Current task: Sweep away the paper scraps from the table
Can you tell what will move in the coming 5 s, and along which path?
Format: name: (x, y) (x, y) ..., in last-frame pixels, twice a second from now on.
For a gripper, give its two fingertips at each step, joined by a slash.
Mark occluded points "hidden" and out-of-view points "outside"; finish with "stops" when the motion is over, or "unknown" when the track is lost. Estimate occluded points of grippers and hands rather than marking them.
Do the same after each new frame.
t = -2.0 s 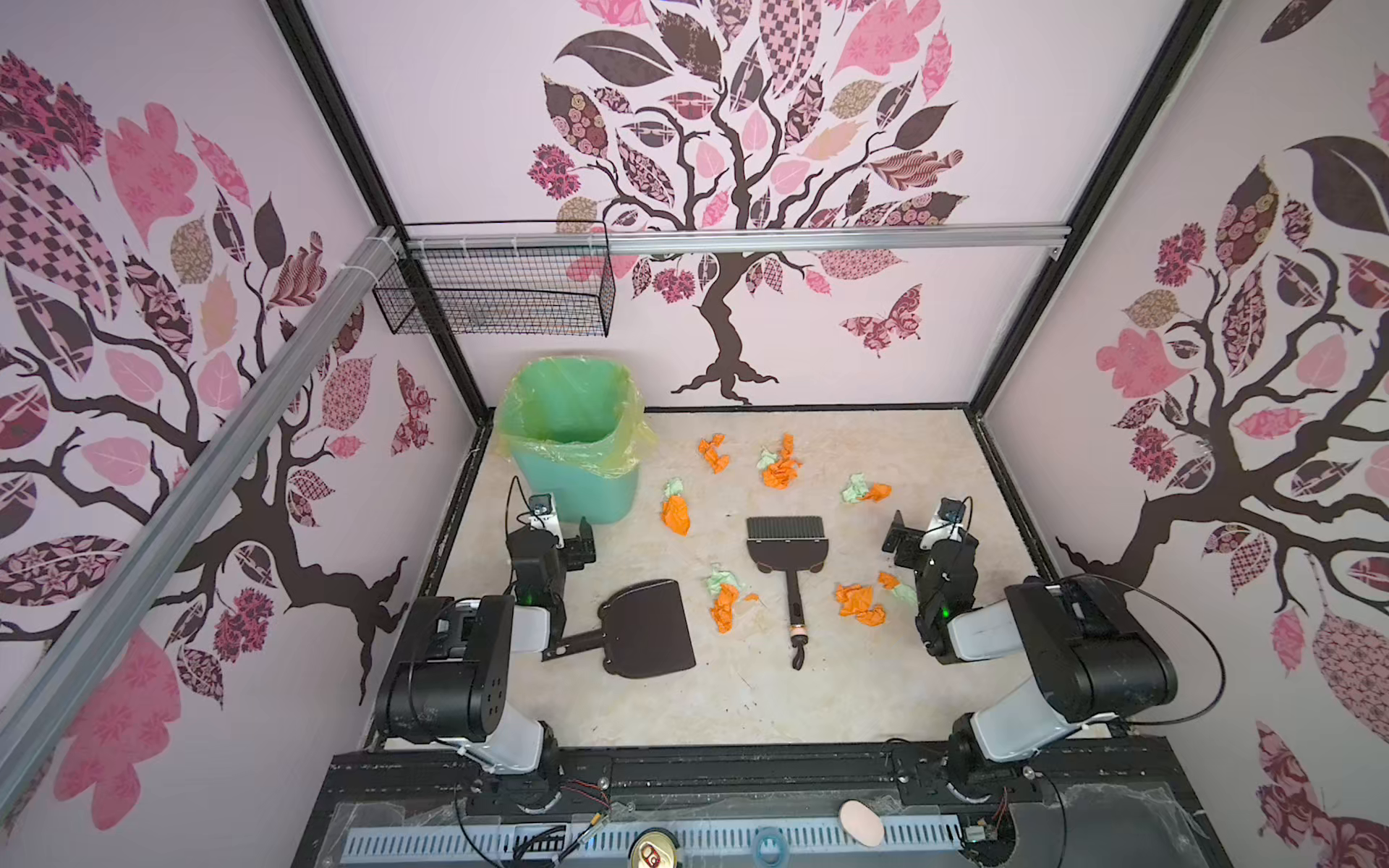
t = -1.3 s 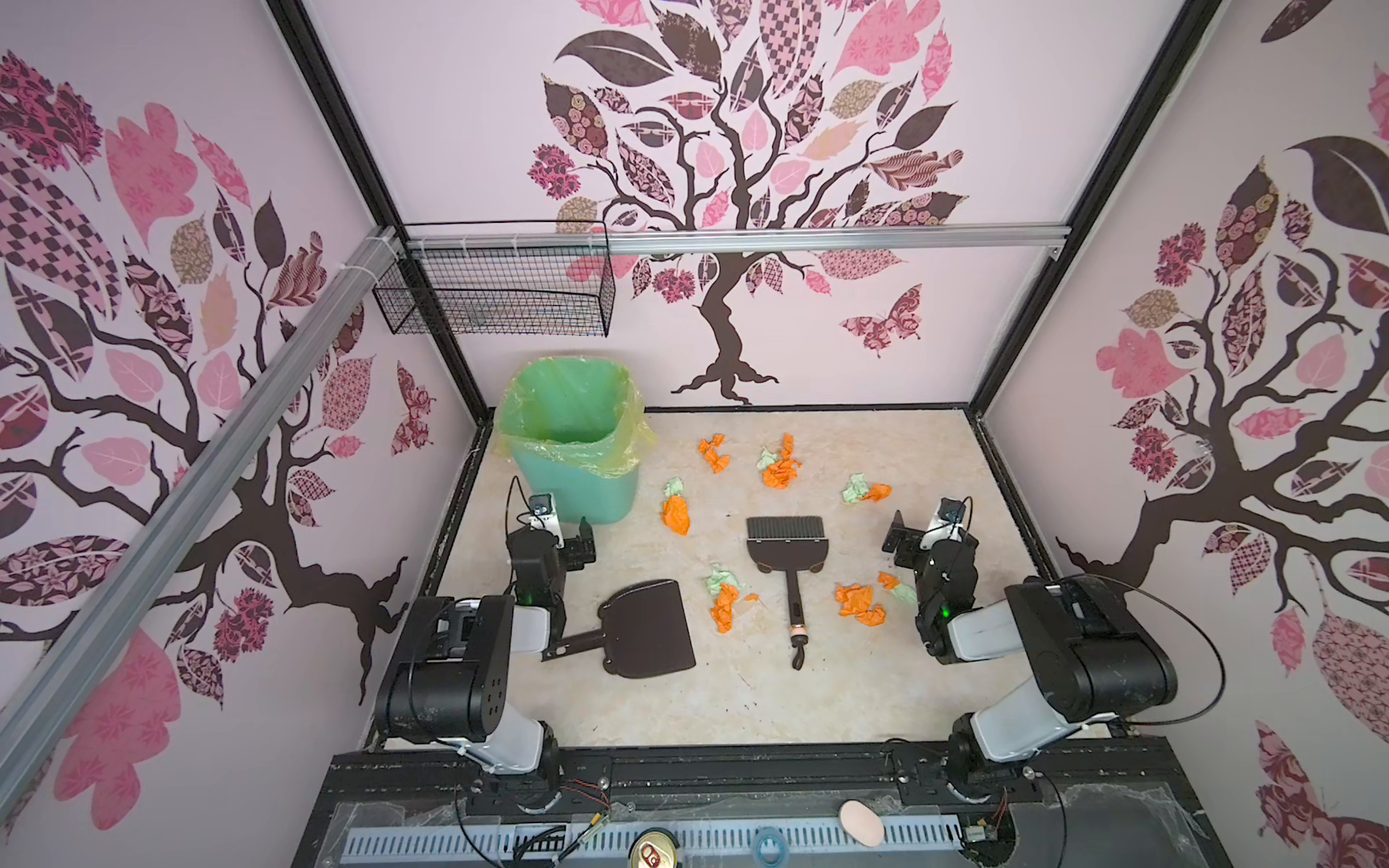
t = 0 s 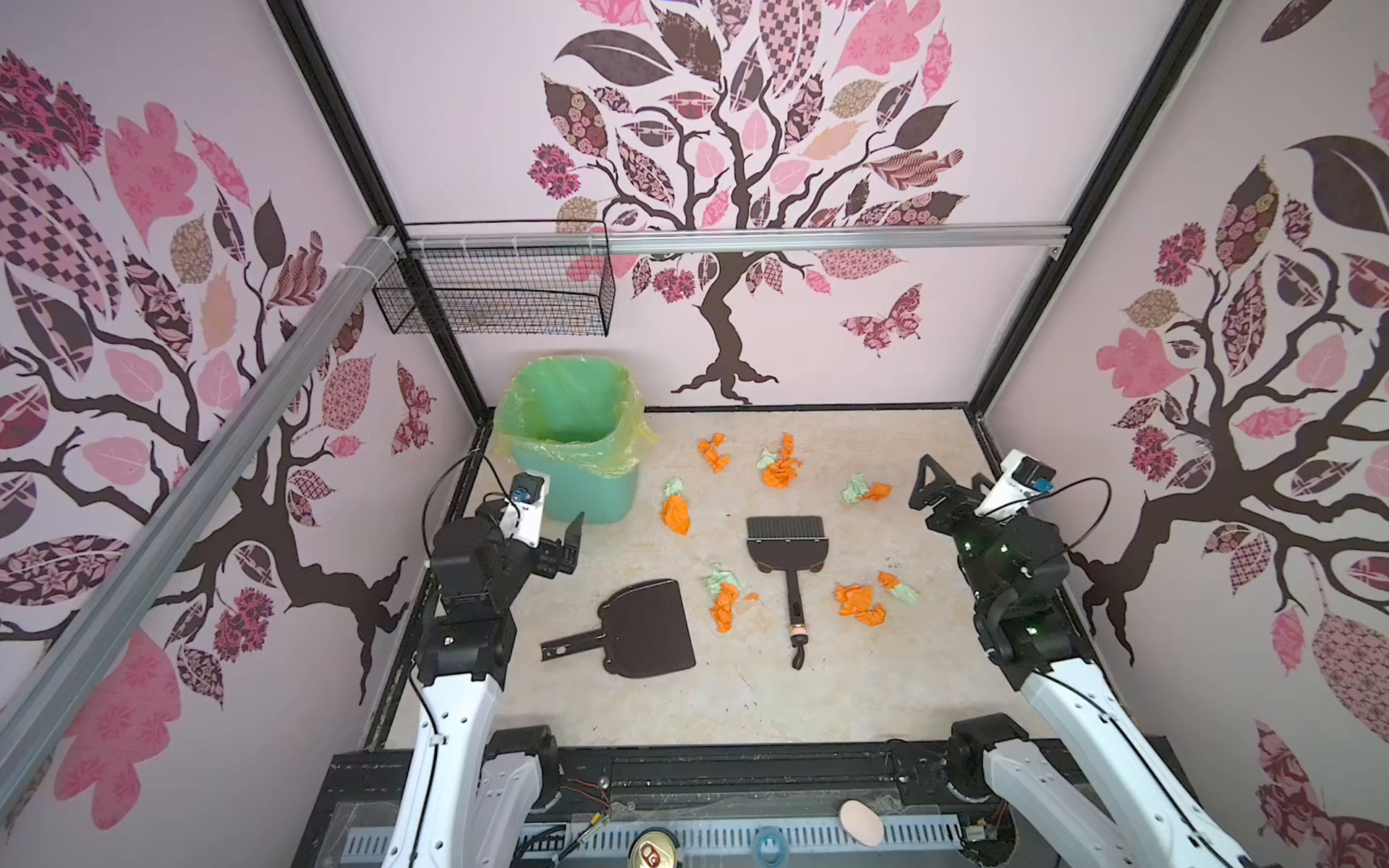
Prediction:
dark brown hand brush: (790, 569) (790, 569) (790, 569) (788, 569) (786, 571) (786, 510) (781, 527) (762, 537) (735, 548) (731, 541) (718, 492)
robot's left gripper: (523, 497)/(581, 514) (549, 543)/(596, 558) (557, 552)/(602, 569) (562, 556)/(605, 572) (568, 561)/(610, 577) (607, 535)/(638, 574) (669, 502)/(678, 546) (720, 514)/(716, 548) (725, 522)/(721, 540) (727, 528)/(726, 535) (711, 487)/(713, 494)
robot's right gripper: (917, 459)/(968, 476) (747, 575)/(805, 567) (781, 618)/(823, 616) (776, 620)/(801, 619) (786, 618)/(801, 617) (794, 565)/(810, 564) (802, 583)/(818, 580) (787, 589)/(803, 585) (761, 603)/(777, 597) (758, 603)/(775, 596) (773, 578)/(808, 576)

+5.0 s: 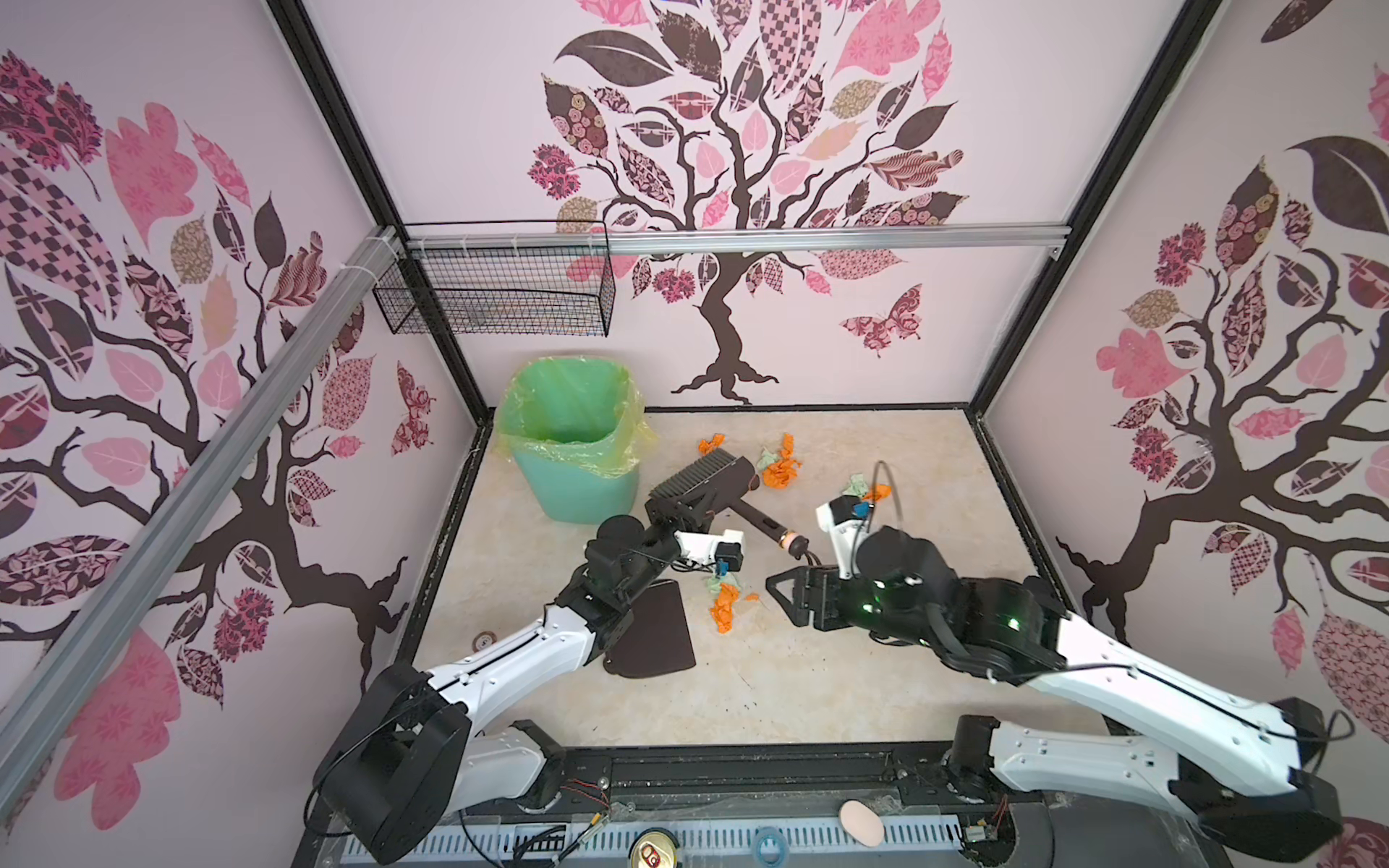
dark brown hand brush: (718, 493) (712, 482) (712, 482) (712, 483) (712, 484) (707, 482) (700, 482) (696, 486) (713, 501) (780, 527) (807, 546)
robot's left gripper: (713, 489)/(715, 497) (702, 476)/(705, 483) (702, 473)/(705, 480) (704, 481)/(707, 488) (703, 480)/(706, 487) (701, 480)/(704, 487) (696, 480)/(699, 487) (689, 481)/(692, 488) (699, 491)/(708, 519) (603, 494)/(630, 547) (581, 556)/(598, 614)
robot's right gripper: (766, 582)/(804, 578) (775, 528)/(800, 539) (787, 488)/(810, 508) (761, 514)/(782, 532) (764, 498)/(784, 516) (751, 487)/(770, 503) (747, 487)/(764, 499) (746, 487)/(755, 493) (751, 503)/(762, 508) (828, 518)/(843, 518) (808, 517)/(823, 512)

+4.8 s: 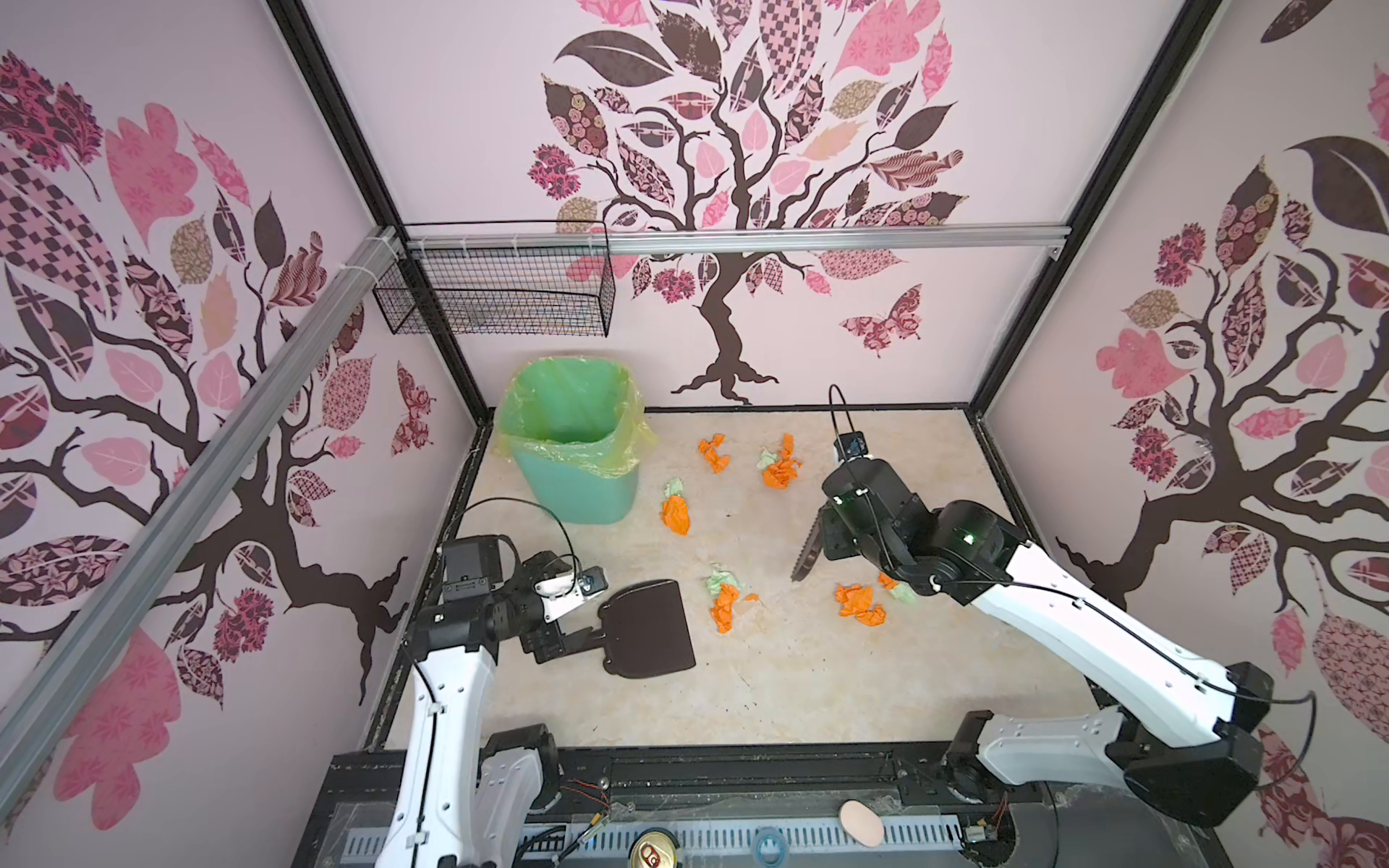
dark brown hand brush: (820, 540) (782, 557) (752, 569) (777, 556) (777, 561) (744, 589) (724, 612) (719, 611) (720, 600) (732, 588) (749, 577)
robot's left gripper: (570, 570)/(588, 626) (597, 537)/(614, 594) (636, 512)/(652, 574) (569, 572)/(581, 614) (562, 604)/(569, 649) (638, 531)/(637, 594) (679, 518)/(667, 572) (709, 555)/(688, 604) (707, 578)/(704, 584) (716, 556)/(705, 582) (643, 486)/(641, 526)
robot's right gripper: (826, 511)/(842, 508) (793, 522)/(806, 514) (763, 545)/(773, 536) (808, 489)/(823, 483) (782, 505)/(795, 496) (776, 546)/(785, 536) (768, 565)/(774, 553) (753, 560)/(758, 546) (749, 548)/(755, 534) (751, 550)/(757, 536) (763, 531)/(773, 519)

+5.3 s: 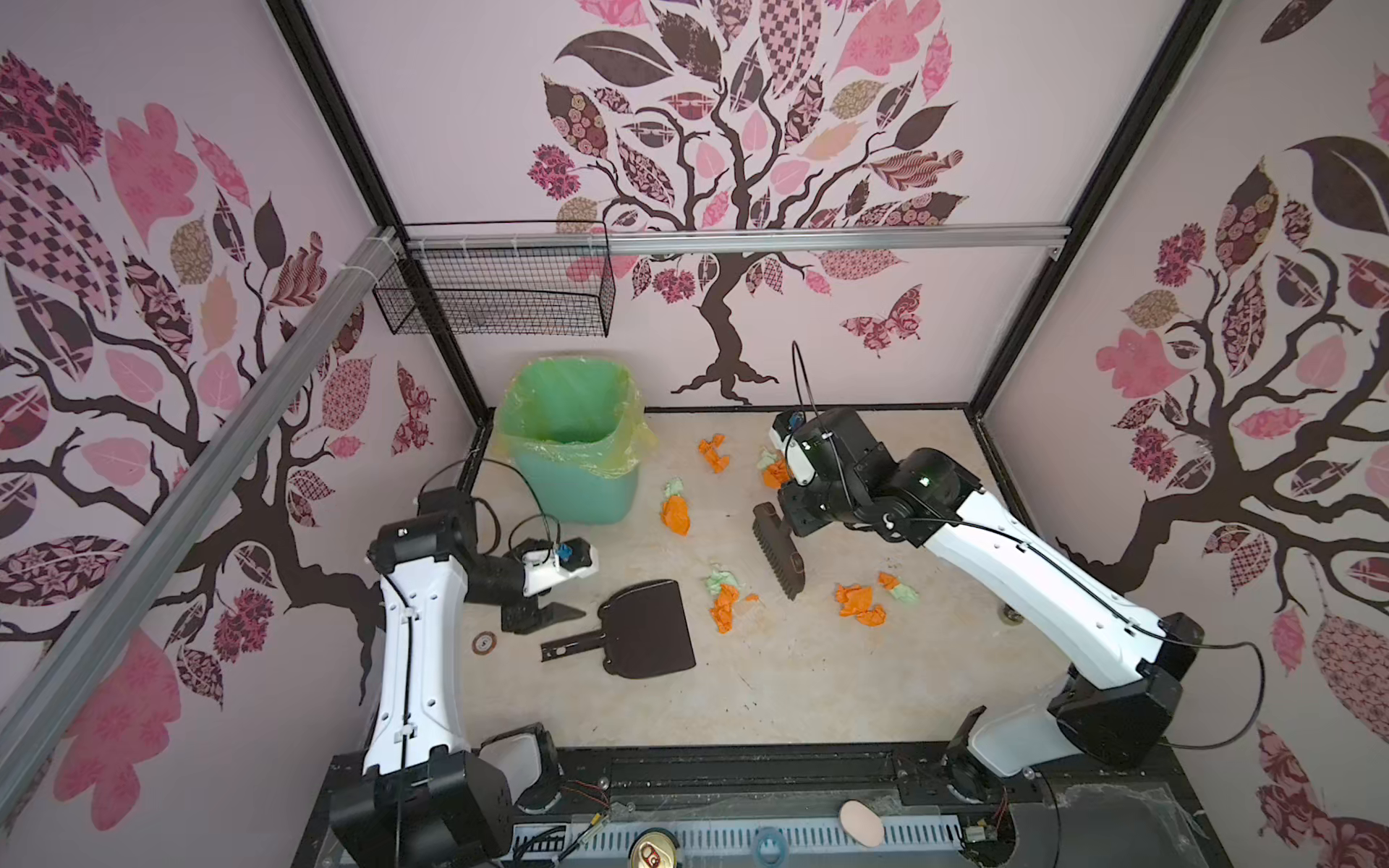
dark brown hand brush: (784, 545) (793, 533) (797, 534) (798, 534) (805, 464) (792, 429) (776, 460) (751, 536) (742, 492) (734, 447) (726, 513)
orange paper scrap with green tip: (675, 510) (675, 510) (675, 510) (675, 510) (675, 510) (675, 510) (675, 510) (675, 510) (675, 510) (675, 510) (673, 545)
crumpled orange and green paper scrap: (779, 460) (779, 460) (779, 460) (779, 460) (779, 460) (779, 461) (777, 467) hidden hidden (742, 551) (742, 551)
robot's left gripper: (578, 574)/(581, 613) (569, 619)/(572, 659) (573, 626)/(573, 664) (576, 638)/(577, 653) (573, 623)/(574, 638) (567, 632)/(569, 646) stops
robot's right gripper: (779, 500)/(792, 493) (786, 487)/(800, 481) (782, 487)/(796, 481) (782, 490)/(796, 483) (783, 428)/(793, 417) (776, 400)/(781, 388) (746, 448)/(749, 436) (725, 527)/(725, 513) (712, 418)/(713, 405) (703, 437)/(703, 426) (686, 485)/(684, 473)

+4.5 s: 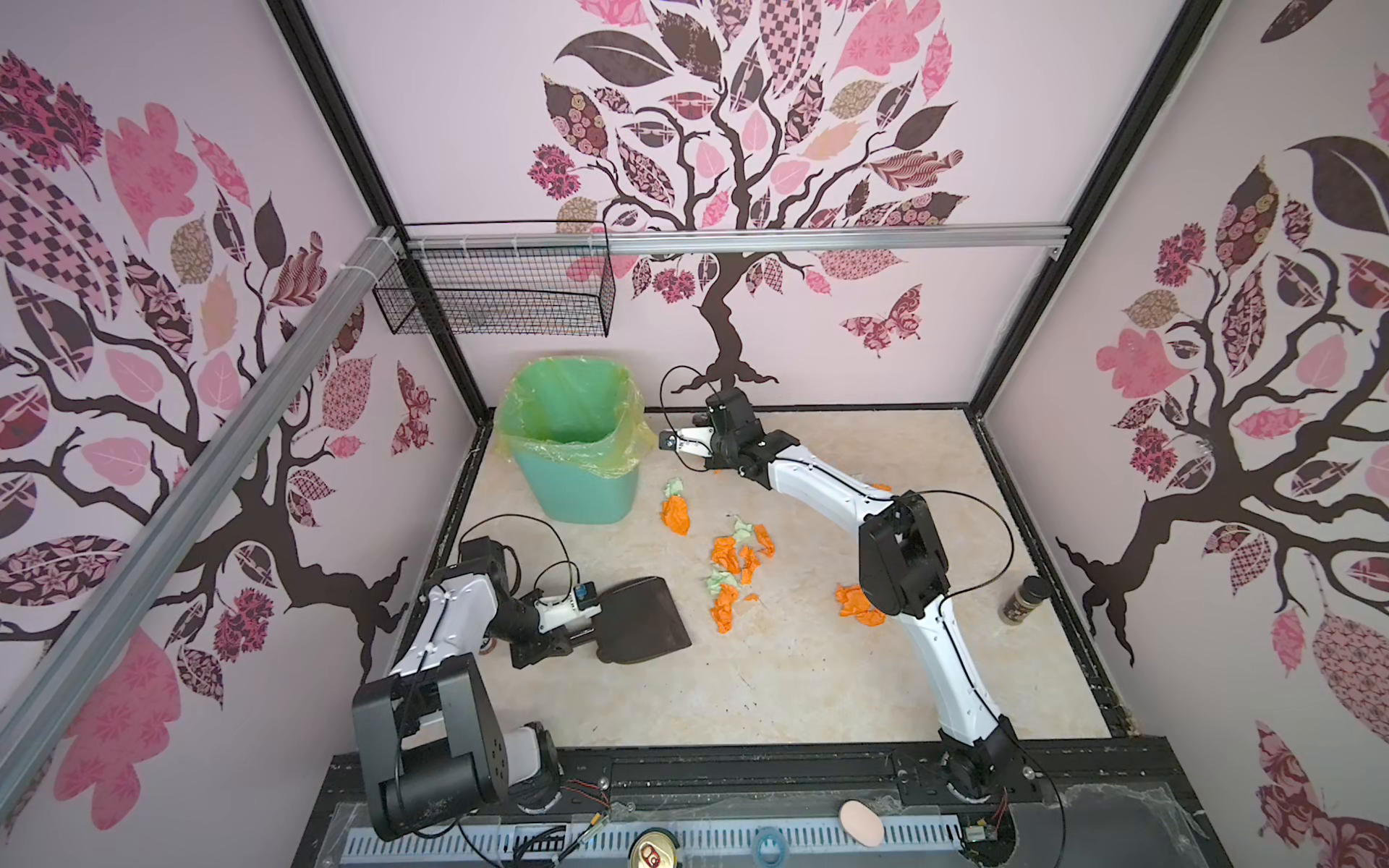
dark brown hand brush: (734, 447) (726, 513) (726, 565) (754, 559) (781, 553) (768, 553) (708, 564) (673, 569) (728, 562) (714, 571) (687, 565)
dark brown dustpan: (632, 623) (630, 622) (628, 617) (620, 600) (612, 584) (614, 592) (625, 595) (632, 595) stops
orange paper scrap with green tip: (675, 510) (673, 545) (671, 574) (674, 579) (677, 584) (677, 584) (662, 592) (653, 597) (655, 597) (645, 599) (633, 601)
small orange paper scrap: hidden hidden hidden hidden (703, 558) (703, 558) (681, 575) (664, 582) (677, 571) (667, 569) (650, 562)
crumpled orange and green paper scrap: (742, 551) (742, 551) (742, 553) (743, 562) (744, 571) (742, 571) (692, 586) (671, 595) (685, 590) (670, 589) (650, 584)
pale green paper scrap: (721, 582) hidden hidden hidden (712, 592) (712, 592) (694, 616) (688, 621) (695, 620) (684, 622) (674, 616)
twisted orange paper scrap: (723, 610) (723, 612) (722, 615) (720, 618) (718, 621) (718, 621) (708, 642) (703, 649) stops
robot's left gripper: (564, 636)/(567, 649) (564, 635)/(567, 648) (564, 634)/(567, 647) (554, 629)/(555, 642) (548, 583)/(549, 597) (552, 590)/(553, 603) (565, 593)/(565, 606) (572, 594)/(572, 607) stops
robot's right gripper: (703, 437)/(703, 426) (686, 485)/(684, 473) (699, 577)/(694, 563) (704, 469)/(709, 455) (744, 518)/(753, 508) (733, 514)/(744, 505) (686, 516)/(698, 508) (653, 520)/(666, 511) (722, 509)/(734, 501) (690, 526)/(703, 518) (653, 514)/(666, 506)

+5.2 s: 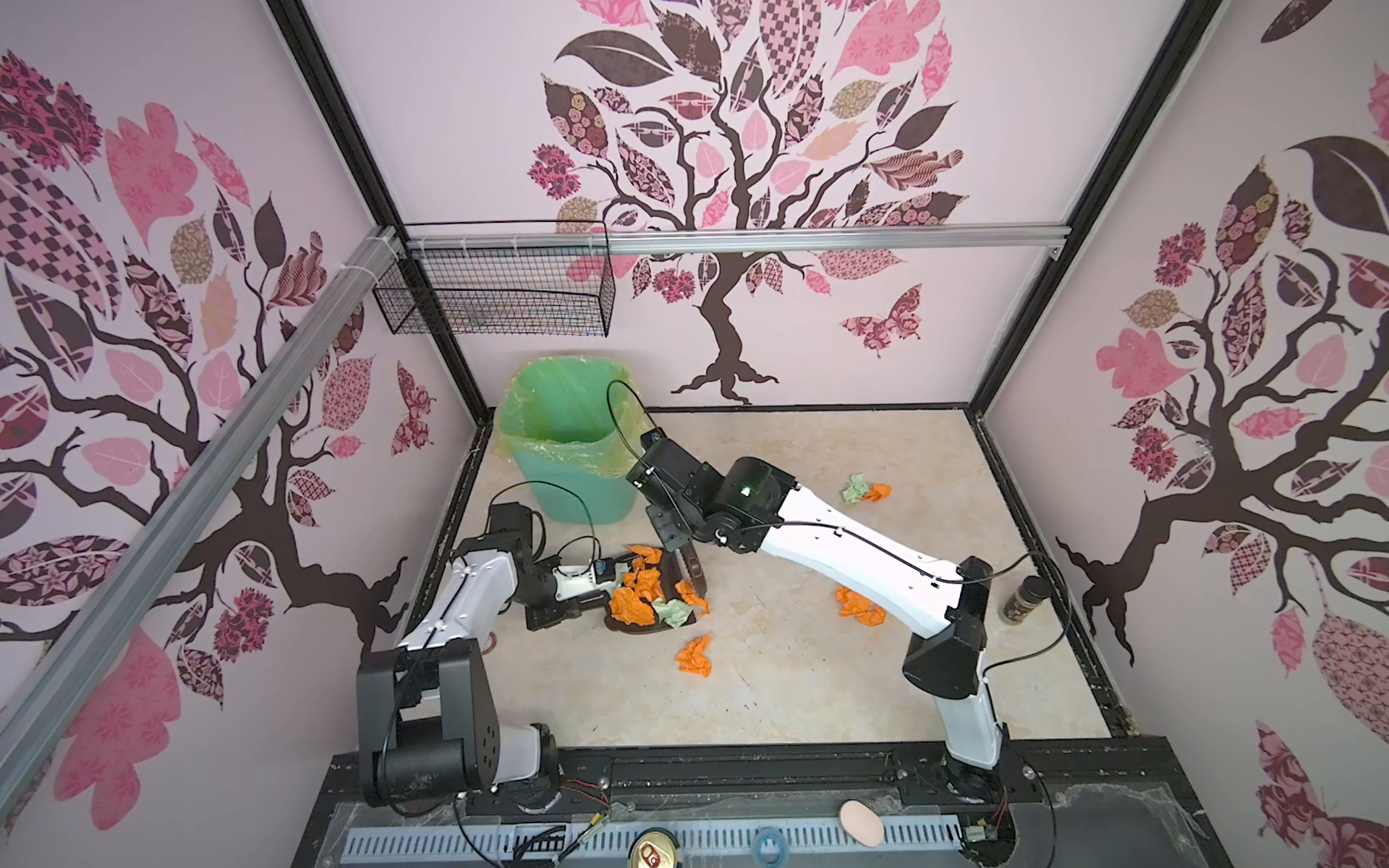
dark brown hand brush: (688, 558) (786, 556) (781, 565) (774, 567) (768, 569) (762, 575) (755, 582) stops
dark brown dustpan: (636, 590) (638, 586) (633, 567) (625, 539) (612, 489) (592, 443) (569, 407) (558, 397) (551, 395) (542, 391) (527, 370)
orange paper scrap with green tip: (629, 601) (629, 599) (622, 580) (613, 551) (601, 502) (584, 457) (566, 420) (558, 413) (553, 414) (549, 414) hidden
small orange paper scrap: (645, 556) (645, 547) (641, 522) (636, 490) (625, 436) (605, 391) (582, 360) hidden hidden hidden hidden
crumpled orange and green paper scrap: (645, 582) (645, 577) (640, 557) (633, 528) (624, 480) (611, 439) (594, 408) hidden hidden hidden hidden
pale green paper scrap: (673, 612) (677, 610) (674, 596) (669, 571) (662, 525) (662, 518) (666, 542) stops
robot's left gripper: (575, 599)/(576, 612) (572, 597)/(574, 610) (558, 570)/(559, 586) (546, 544)/(546, 560) (533, 504)/(534, 520) (520, 442)/(522, 458) (494, 409)/(497, 422) (483, 400)/(486, 414) (460, 400)/(459, 414) (472, 360)/(468, 375) (463, 340)/(459, 354)
robot's right gripper: (670, 508)/(684, 500) (774, 507)/(788, 502) (775, 520)/(790, 514) (768, 518)/(782, 512) (760, 521)/(774, 515) (761, 536)/(775, 530) (749, 537)/(763, 531) stops

